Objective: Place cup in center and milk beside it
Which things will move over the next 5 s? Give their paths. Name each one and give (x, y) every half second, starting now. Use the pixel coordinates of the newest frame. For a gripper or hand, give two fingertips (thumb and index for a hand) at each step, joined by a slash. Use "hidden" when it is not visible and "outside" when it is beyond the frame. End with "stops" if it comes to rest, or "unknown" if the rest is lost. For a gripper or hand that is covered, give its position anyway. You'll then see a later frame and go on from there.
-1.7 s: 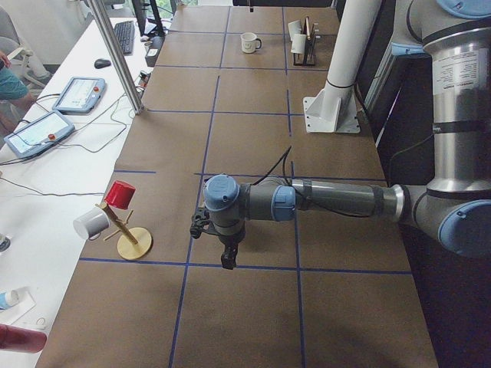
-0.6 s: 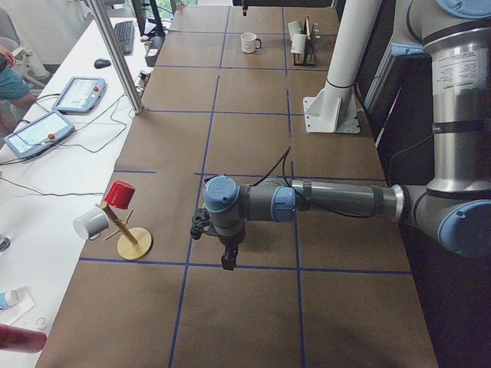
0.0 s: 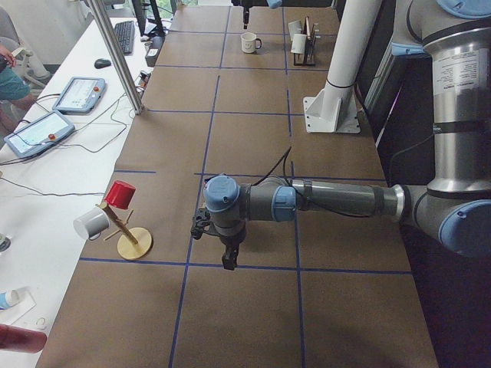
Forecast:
white mug with black handle: (250, 43) (250, 43) (250, 43) (244, 45) (232, 48) (225, 62) (226, 88) (227, 98) stops
robot's left gripper: (234, 265)/(241, 239) (234, 265)/(241, 239) (234, 265)/(241, 239) (233, 265)/(240, 238) (233, 264)/(240, 238) (232, 260)/(239, 234) (231, 259)/(239, 233) (232, 259)/(239, 233) (232, 259)/(239, 233) (230, 258)/(238, 232) (210, 243)/(221, 218)
robot's right gripper: (244, 31)/(243, 25) (246, 39)/(245, 33) (247, 43)/(247, 38) (247, 42)/(247, 42) (232, 43)/(232, 43) (225, 59)/(225, 59) (227, 85)/(228, 85) (227, 97)/(228, 96) (227, 98)/(228, 95) (218, 85)/(222, 76) (210, 52)/(212, 44)

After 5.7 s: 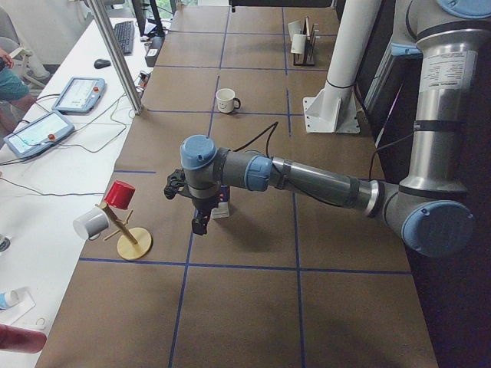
blue and white milk carton: (218, 196) (218, 196) (218, 196) (218, 196) (218, 196) (218, 196) (217, 164) (216, 132) (216, 106) (221, 105) (224, 104)
person's hand: (13, 61)/(11, 67) (13, 61)/(11, 67) (14, 61)/(12, 67) (17, 57)/(16, 62) (20, 44)/(21, 50) (19, 35)/(21, 41) (19, 38)/(22, 43) (19, 40)/(22, 44) (19, 42)/(22, 45) (20, 38)/(23, 43) (20, 36)/(24, 41)
robot's left gripper: (204, 233)/(215, 209) (195, 220)/(206, 197) (199, 196)/(204, 174) (211, 188)/(213, 167) (216, 195)/(218, 175) (217, 197)/(220, 179) (212, 178)/(213, 169) (210, 127)/(211, 120) (218, 98)/(219, 92) (226, 97)/(227, 92) (225, 100)/(226, 93)
robot's right gripper: (232, 14)/(229, 8) (250, 3)/outside stops

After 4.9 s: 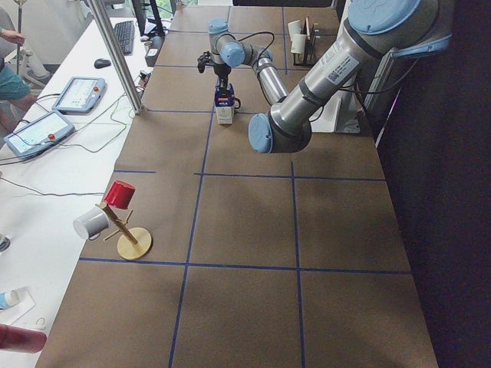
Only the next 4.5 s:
person's hand: (21, 36)/(24, 41) (19, 38)/(23, 42) (17, 42)/(20, 47) (16, 47)/(18, 52) (15, 52)/(15, 58) (13, 56)/(13, 61) (11, 54)/(10, 60) (9, 53)/(8, 59) (10, 55)/(7, 62) (13, 60)/(10, 67)
robot's left gripper: (225, 99)/(226, 93) (221, 99)/(223, 87) (210, 100)/(214, 86) (188, 148)/(200, 132) (201, 221)/(213, 198) (220, 252)/(230, 228) (222, 257)/(231, 232) (225, 262)/(234, 237) (230, 266)/(238, 240) (230, 266)/(239, 240)

